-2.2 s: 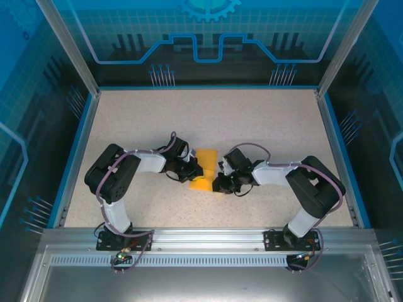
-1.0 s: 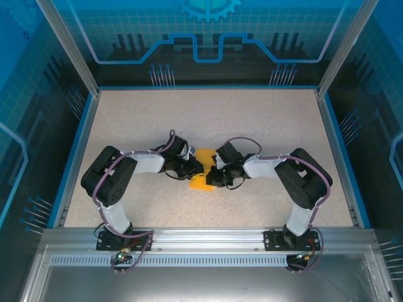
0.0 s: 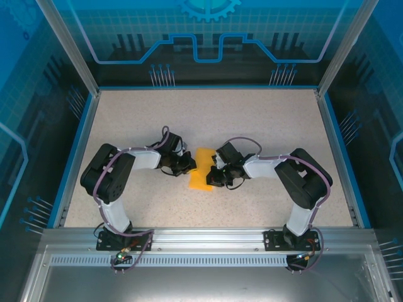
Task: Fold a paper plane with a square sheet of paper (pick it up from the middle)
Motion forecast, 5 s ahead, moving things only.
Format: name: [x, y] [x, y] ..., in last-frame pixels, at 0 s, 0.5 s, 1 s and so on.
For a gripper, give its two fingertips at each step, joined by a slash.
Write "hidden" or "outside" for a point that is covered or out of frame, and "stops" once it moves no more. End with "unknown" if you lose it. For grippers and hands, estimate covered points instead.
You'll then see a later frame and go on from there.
robot's left gripper: [195, 169]/[195, 169] [188, 164]/[188, 164] [200, 166]/[200, 166] [202, 175]/[202, 175] [203, 177]/[203, 177] [201, 176]/[201, 176] [195, 171]/[195, 171] [191, 168]/[191, 168] [186, 157]/[187, 157] [200, 169]/[201, 169] [200, 173]/[200, 173]

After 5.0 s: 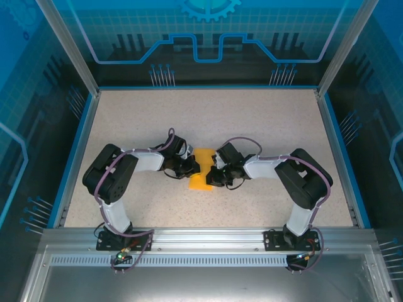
robot's right gripper: [207, 183]/[208, 184] [205, 181]/[206, 181] [205, 183]/[206, 183] [208, 187]/[209, 187] [208, 187]/[209, 187] [208, 187]/[209, 187] [209, 185]/[211, 185] [210, 188]/[211, 188] [213, 188]/[216, 188] [209, 176]/[215, 178] [210, 176]/[214, 178]

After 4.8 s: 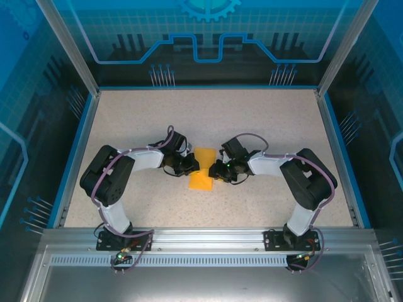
orange folded paper: [203, 169] [202, 169] [202, 169] [205, 167] [209, 169] [213, 172] stops
robot's left gripper: [198, 171]/[199, 171] [198, 172]/[199, 172] [198, 172]/[199, 172] [192, 161]/[194, 160] [160, 161]/[166, 158] [144, 166]/[151, 161] [161, 169]/[169, 165] [173, 171]/[182, 167] [182, 171]/[188, 168] [202, 170]/[204, 169] [203, 173]/[204, 173]
robot's right gripper: [210, 176]/[215, 178] [209, 175]/[213, 177] [206, 172]/[210, 174] [211, 173]/[211, 173] [238, 161]/[239, 161] [206, 181]/[212, 179] [214, 178]/[217, 179] [209, 186]/[211, 186] [207, 181]/[210, 183] [226, 179]/[233, 182] [221, 184]/[227, 187]

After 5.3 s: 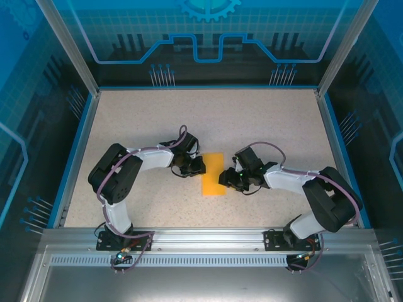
robot's left gripper: [203, 174]/[204, 173] [203, 169]/[206, 168] [203, 178]/[205, 177] [200, 183]/[202, 183] [200, 183]/[202, 183] [200, 184]/[202, 183] [200, 183]/[203, 183] [203, 183]/[214, 187] [209, 192]/[220, 202] [213, 186]/[220, 193] [213, 186]/[213, 186]
robot's right gripper: [220, 182]/[227, 185] [220, 183]/[227, 186] [220, 183]/[227, 186] [219, 183]/[226, 186] [217, 181]/[223, 184] [216, 176]/[223, 180] stops

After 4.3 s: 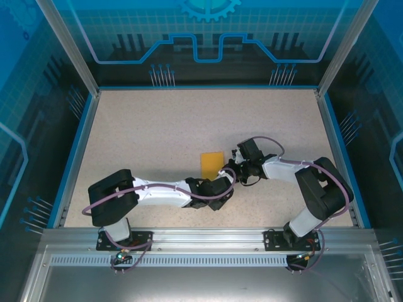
robot's left gripper: [211, 188]/[221, 198] [215, 187]/[216, 188] [210, 184]/[210, 184] [210, 185]/[210, 185] [209, 182]/[209, 182] [210, 183]/[210, 183] [209, 183]/[213, 186] [215, 190]/[224, 200] [213, 186]/[220, 194] [217, 188]/[217, 188] [215, 185]/[215, 185]
robot's right gripper: [220, 176]/[222, 177] [221, 176]/[223, 177] [221, 172]/[225, 174] [217, 163]/[220, 164] [215, 164]/[218, 165] [223, 172]/[231, 177] [215, 170]/[221, 175] [214, 169]/[219, 174] [213, 169]/[219, 173] [215, 170]/[221, 175] [220, 164]/[227, 167]

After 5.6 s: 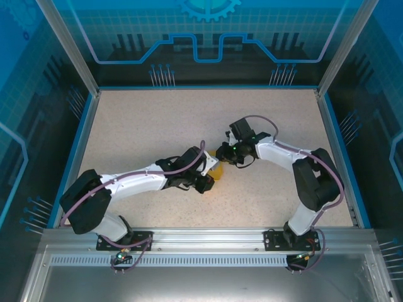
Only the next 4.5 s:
robot's left gripper: [212, 184]/[212, 184] [210, 183]/[210, 183] [207, 181]/[207, 181] [205, 180]/[205, 180] [203, 179]/[203, 179] stops
robot's right gripper: [217, 159]/[221, 160] [213, 159]/[216, 160] [215, 163]/[217, 164] [215, 163]/[217, 164] [215, 163]/[217, 164] [215, 163]/[217, 164] [215, 163]/[217, 164] [215, 163]/[217, 164] [215, 163]/[218, 164] [215, 174]/[216, 174]

